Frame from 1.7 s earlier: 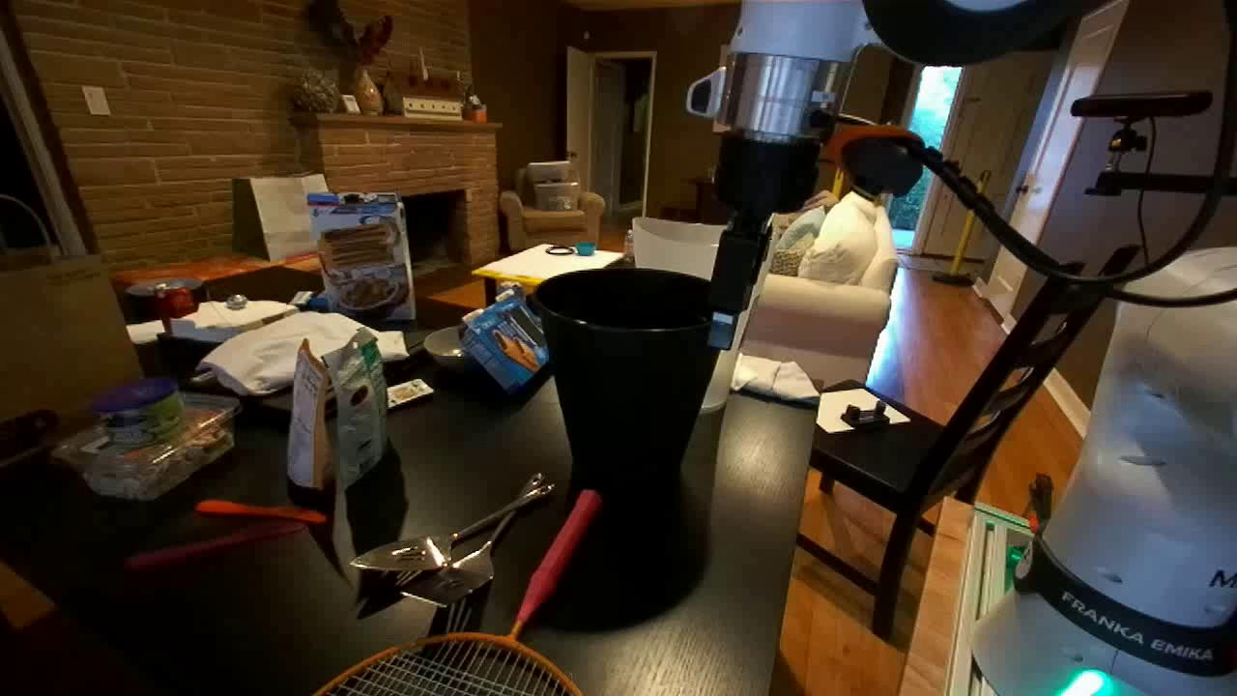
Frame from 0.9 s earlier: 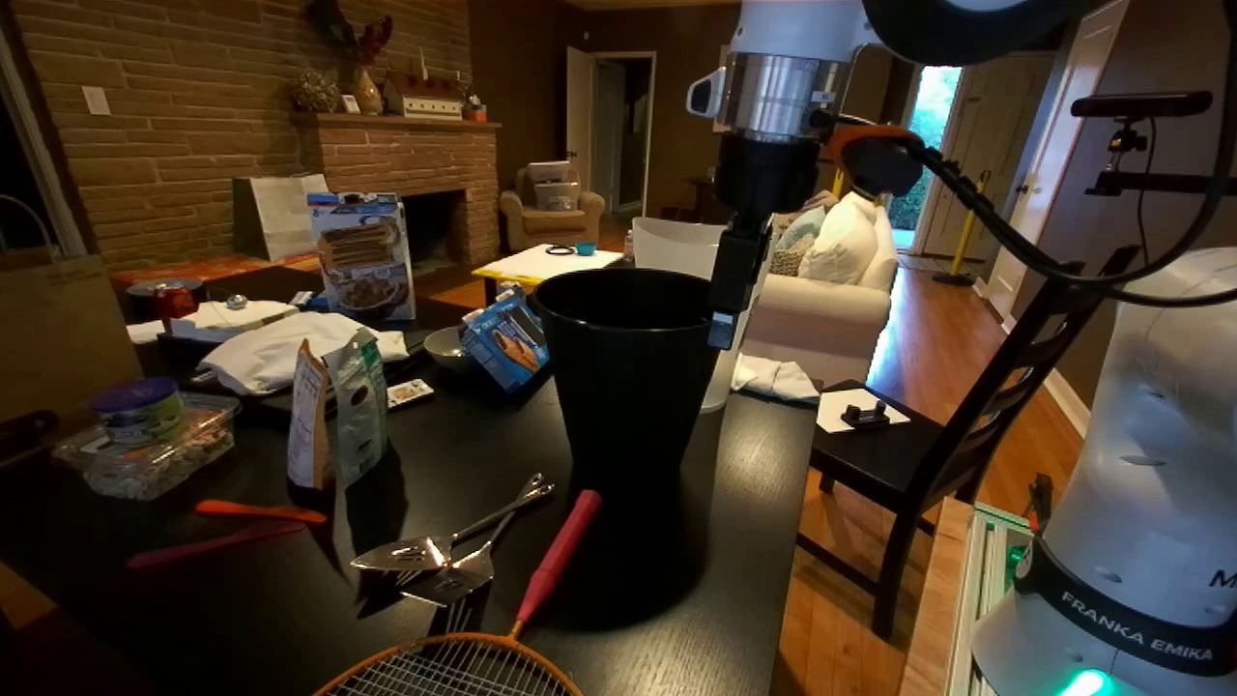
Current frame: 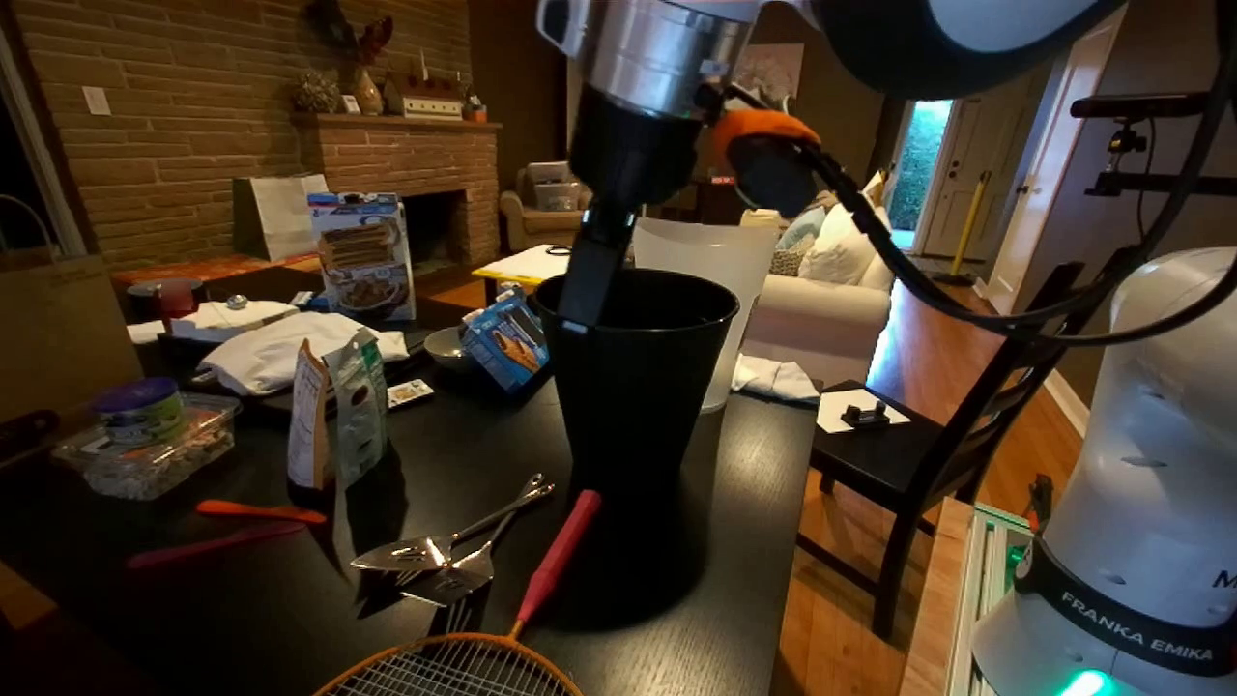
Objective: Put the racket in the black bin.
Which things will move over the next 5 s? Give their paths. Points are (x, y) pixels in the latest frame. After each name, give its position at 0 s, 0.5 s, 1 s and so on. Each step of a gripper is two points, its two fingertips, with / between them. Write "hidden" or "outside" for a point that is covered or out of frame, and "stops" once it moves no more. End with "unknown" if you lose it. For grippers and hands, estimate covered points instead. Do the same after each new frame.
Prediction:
gripper: (595, 282)/(572, 343) (518, 374)/(491, 465) (507, 385)/(480, 477) (424, 517)/(370, 662) (400, 643)/outside (377, 678)/outside outside outside outside outside outside

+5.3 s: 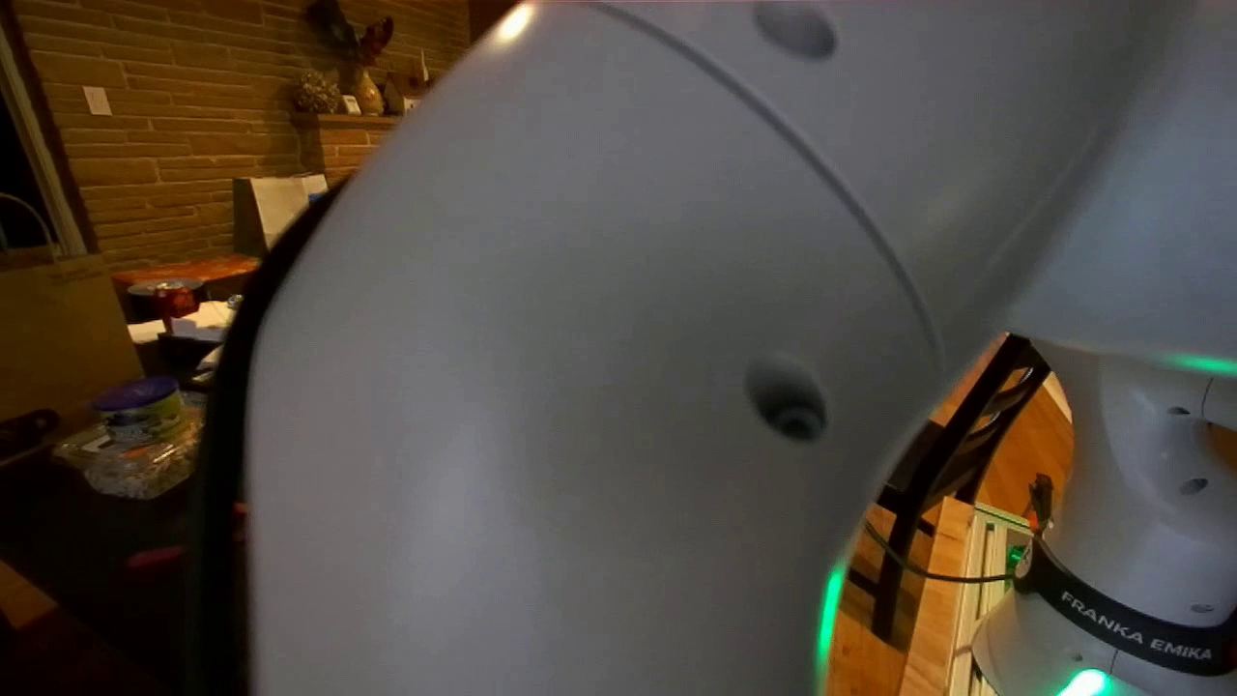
orange racket with red handle: hidden hidden (419, 650) (408, 645) (406, 643) (406, 640) (405, 638) (397, 636) (386, 631) (379, 626) (377, 624)

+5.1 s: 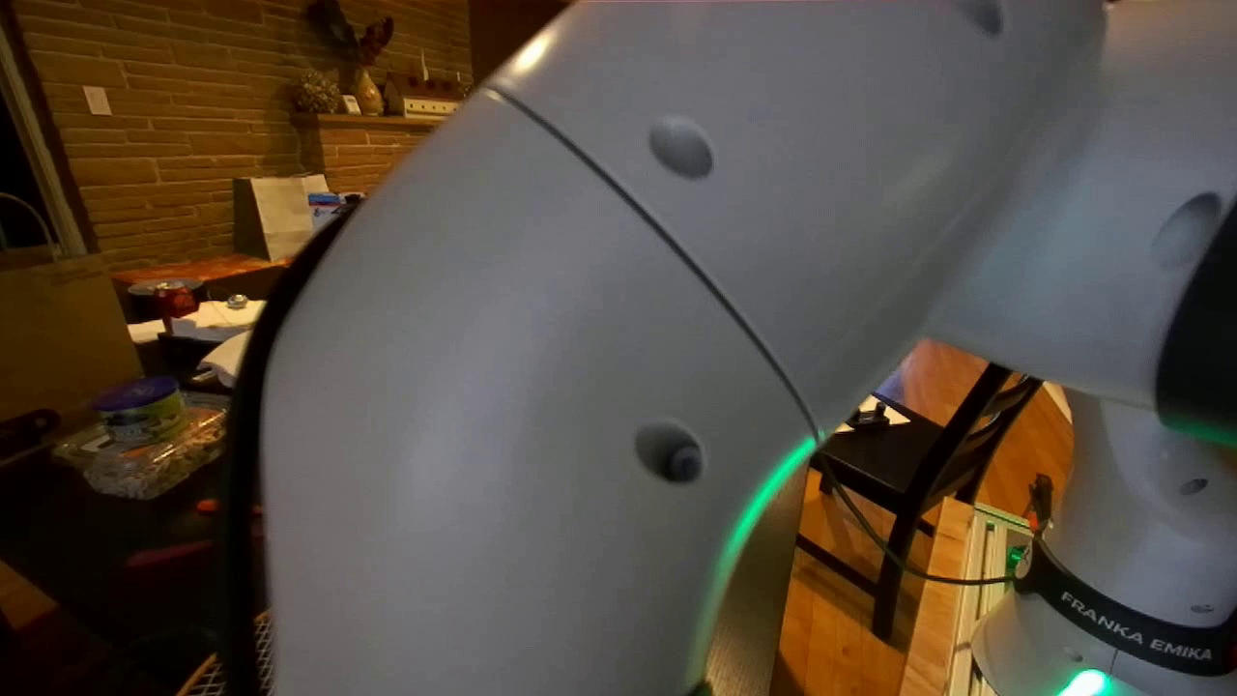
orange racket with red handle: (379, 624) (385, 626) (384, 626) (378, 626) (371, 620) (362, 611) (349, 599) (344, 580) (335, 543) (325, 508) hidden
gripper: outside outside outside outside outside outside outside (300, 679)/(303, 692) (286, 628)/(287, 641) (252, 555)/(251, 569) (215, 482)/(212, 495)

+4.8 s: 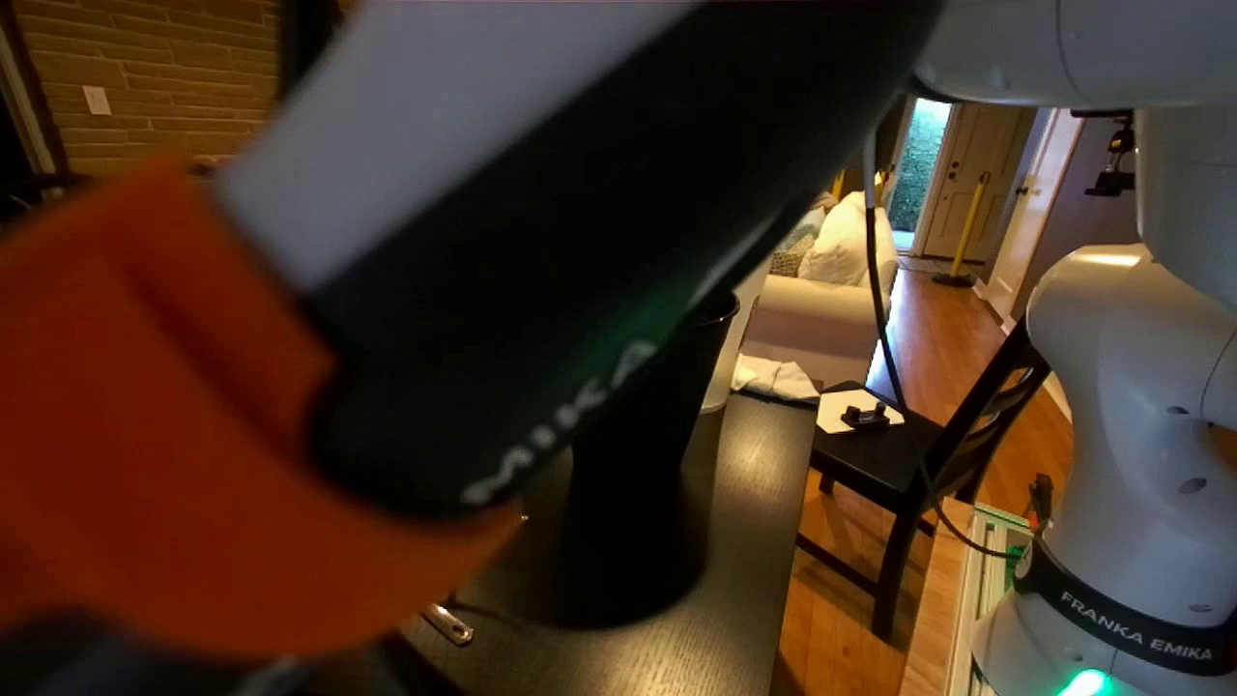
orange racket with red handle: hidden (294, 408) (274, 356) (265, 308) (280, 232) (362, 115) (437, 94) (444, 96) (451, 99) (467, 105) (496, 116)
gripper: (238, 516)/(236, 530) (163, 420)/(158, 434) (67, 327)/(58, 342) (45, 227)/(34, 241) (63, 111)/(53, 124) outside outside outside outside outside outside

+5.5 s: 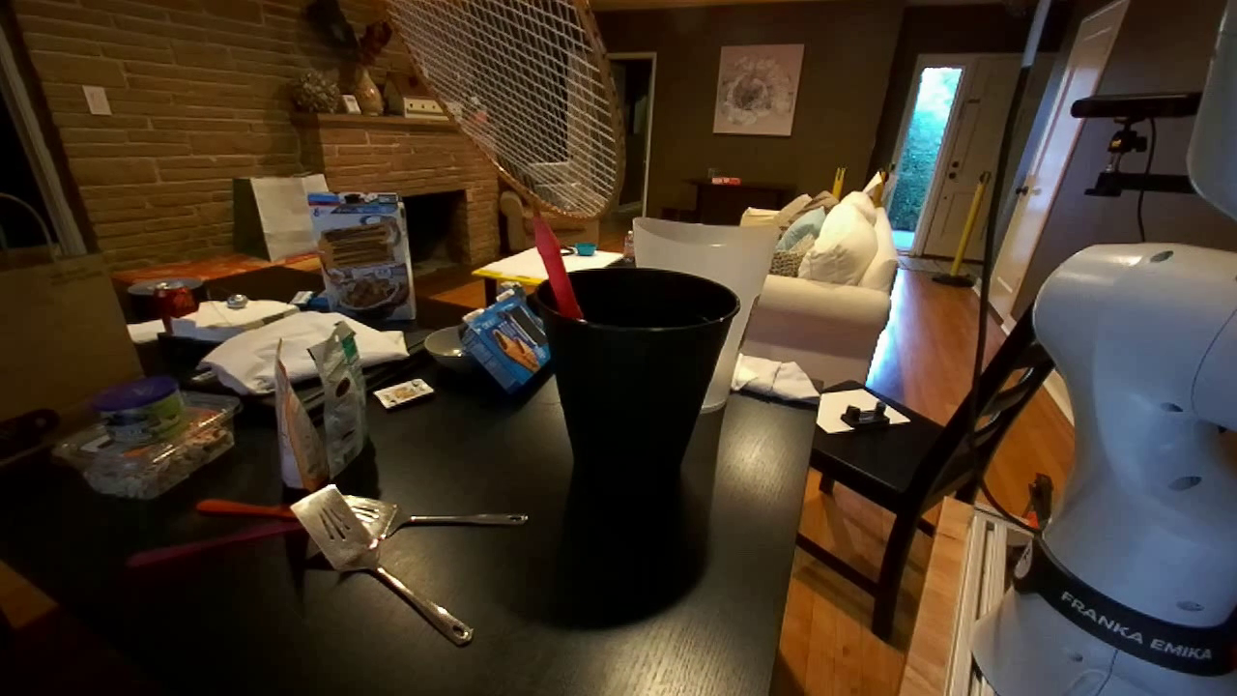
orange racket with red handle: (522, 126) (518, 147) (513, 168) (512, 185) (527, 193) (555, 206) (569, 229) (583, 254) (595, 257) stops
gripper: outside outside outside/(413, 2) (431, 17)/(422, 20) (454, 34)/(445, 37) (498, 55)/(490, 58) (514, 99)/(507, 102) (529, 134)/(522, 137) (547, 136)/(540, 139) (564, 157)/(550, 163) (579, 150)/(532, 168)

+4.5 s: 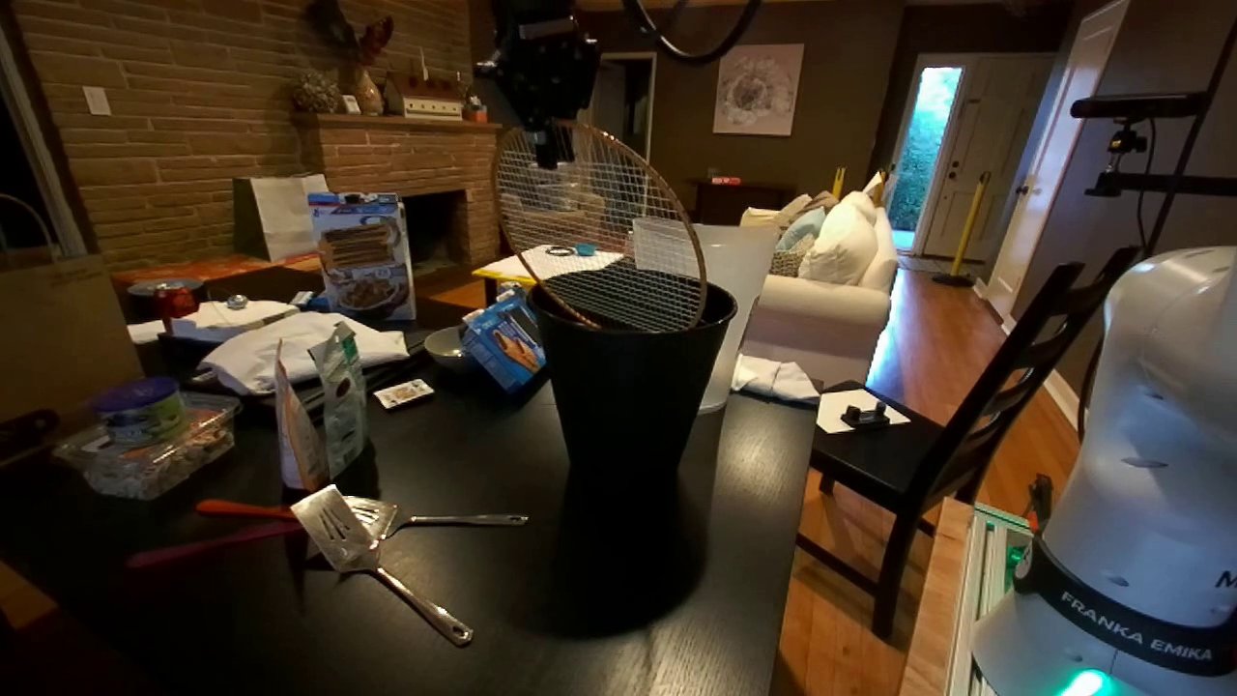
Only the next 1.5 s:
gripper: (566, 159)/(550, 166) (579, 148)/(530, 167) (584, 87)/(519, 109) outside

